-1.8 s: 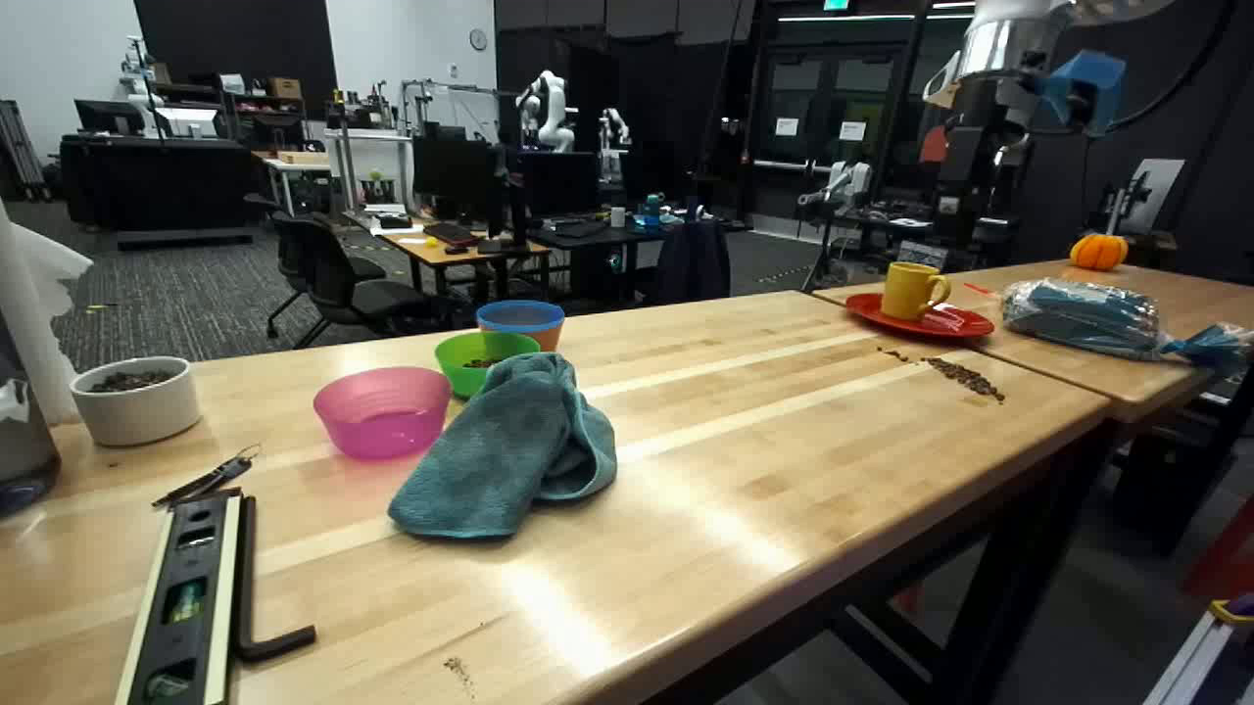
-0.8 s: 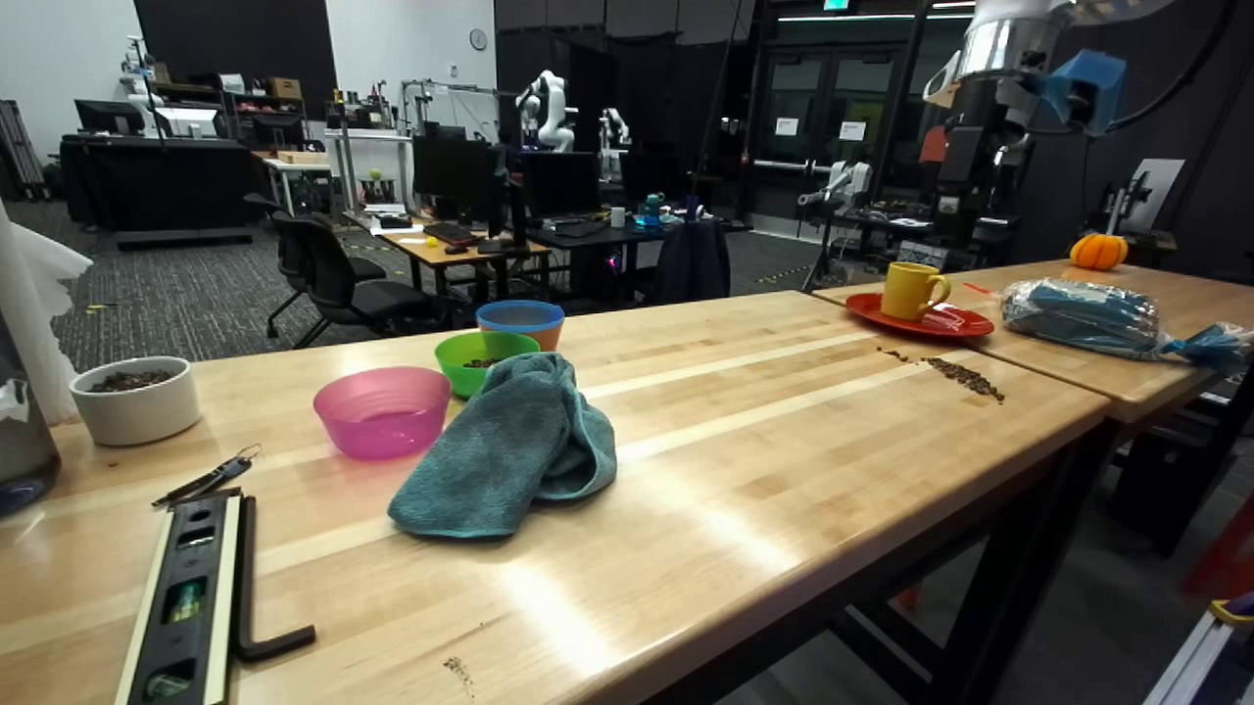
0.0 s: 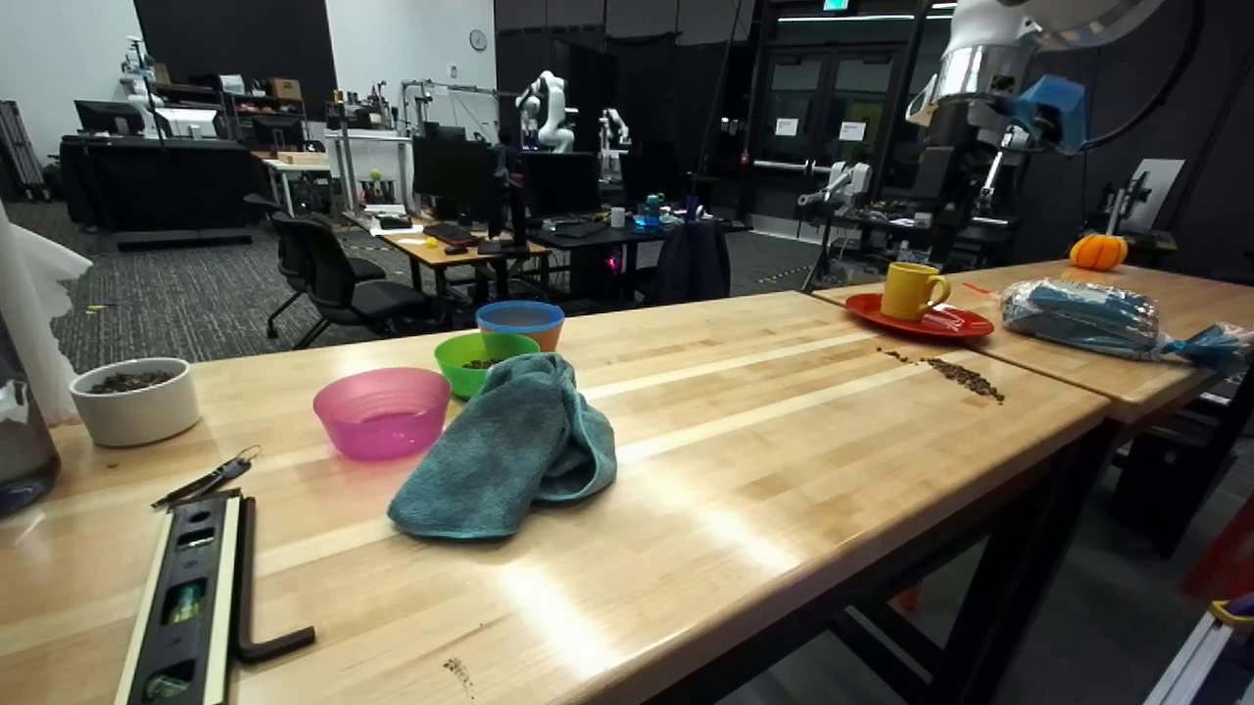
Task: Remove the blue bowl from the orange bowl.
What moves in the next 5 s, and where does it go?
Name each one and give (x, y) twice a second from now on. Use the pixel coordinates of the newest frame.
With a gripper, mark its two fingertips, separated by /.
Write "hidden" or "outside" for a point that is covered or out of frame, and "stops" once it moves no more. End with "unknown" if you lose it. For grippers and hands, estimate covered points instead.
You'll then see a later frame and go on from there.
black robot gripper: (913, 255)/(937, 264) (843, 242)/(874, 253) (771, 237)/(809, 248) (698, 231)/(744, 243) (625, 224)/(682, 237) (572, 232)/(638, 247) (554, 253)/(624, 268) (537, 273)/(610, 287) (514, 288)/(589, 301) (495, 296)/(572, 310) (492, 306)/(568, 319)

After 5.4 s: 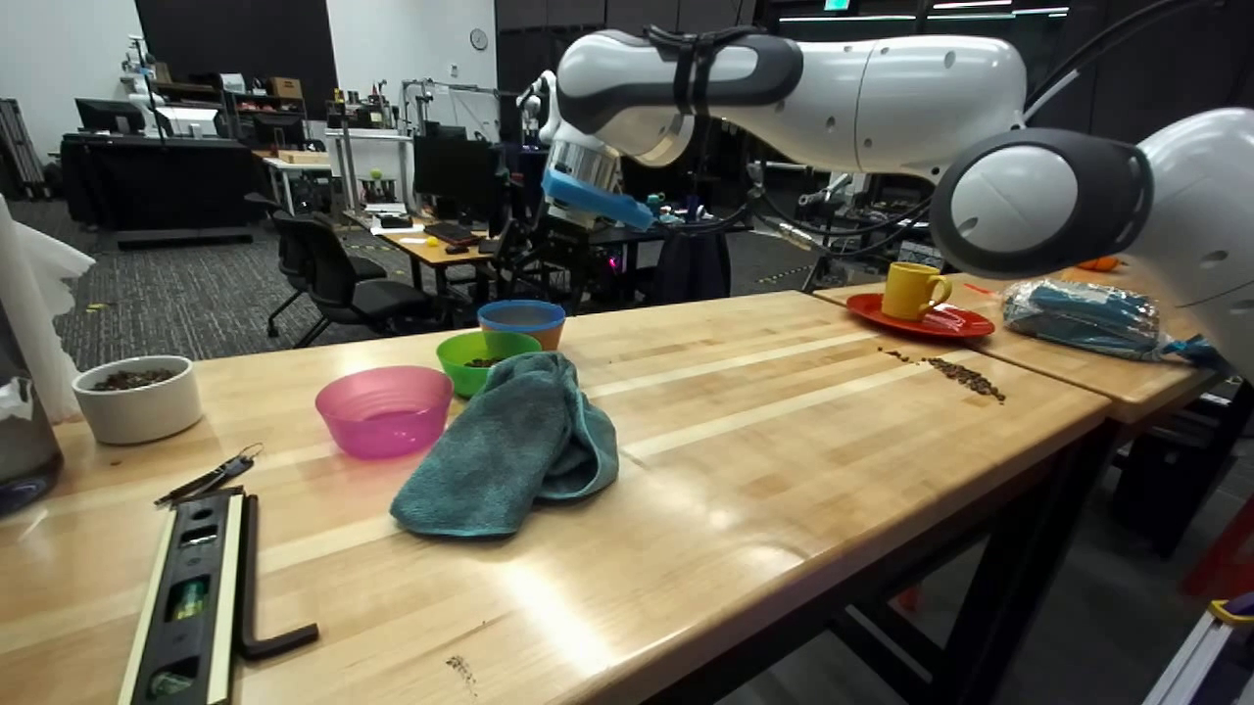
blue bowl: (521, 327) (514, 326) (507, 325) (502, 322) (498, 319) (499, 306) (522, 295) (550, 285) (578, 275) (595, 285) (598, 315)
black robot gripper: (492, 309)/(568, 321) (508, 313)/(559, 322) (523, 317)/(550, 323) (530, 318)/(546, 322) (535, 319)/(543, 321) (537, 305)/(545, 307) (559, 290)/(567, 292) (586, 279)/(594, 281) (614, 268)/(622, 270) (630, 277)/(637, 279) (631, 307)/(639, 309)

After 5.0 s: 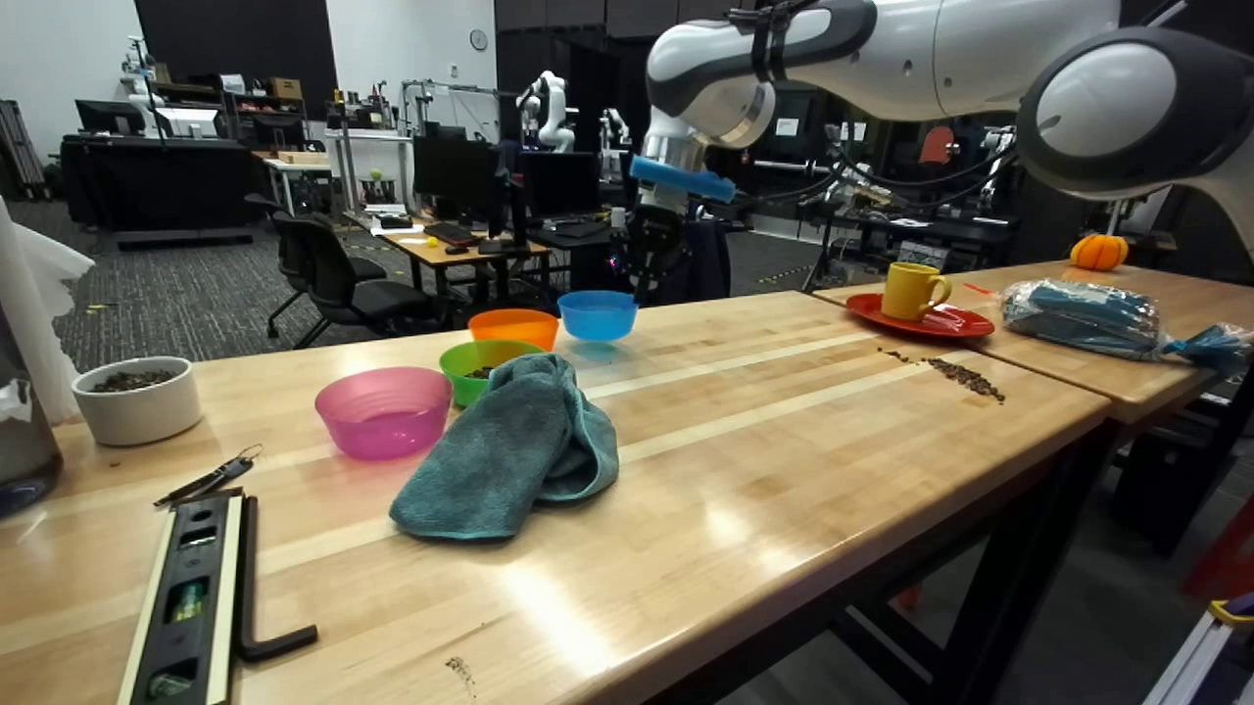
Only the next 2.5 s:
blue bowl: (598, 315) (607, 331) (617, 335) stops
black robot gripper: (631, 307)/(639, 309) (636, 319)/(650, 323) (639, 319)/(662, 325) (624, 251)/(703, 266) (678, 250)/(747, 265) (737, 253)/(792, 267)

